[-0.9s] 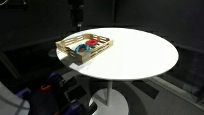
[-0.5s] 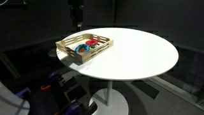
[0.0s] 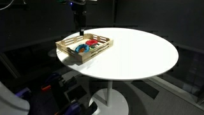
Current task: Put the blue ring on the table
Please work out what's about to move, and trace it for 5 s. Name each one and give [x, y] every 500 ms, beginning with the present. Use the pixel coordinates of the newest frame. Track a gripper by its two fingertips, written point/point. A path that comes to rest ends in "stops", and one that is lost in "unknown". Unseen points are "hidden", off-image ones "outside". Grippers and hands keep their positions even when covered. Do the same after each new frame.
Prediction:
blue ring: [82, 49] [82, 49] [83, 49] [83, 48] [86, 43] [94, 40] [106, 42] [108, 52] [106, 60] [107, 62] [107, 62]
gripper: [81, 36]/[78, 32] [83, 44]/[80, 40] [83, 49]/[80, 45] [82, 49]/[81, 48] [84, 44]/[83, 43] [93, 40]/[92, 38] [104, 43]/[103, 41] [106, 52]/[107, 50] [105, 60]/[106, 57] [105, 60]/[106, 56] [102, 52]/[103, 46]

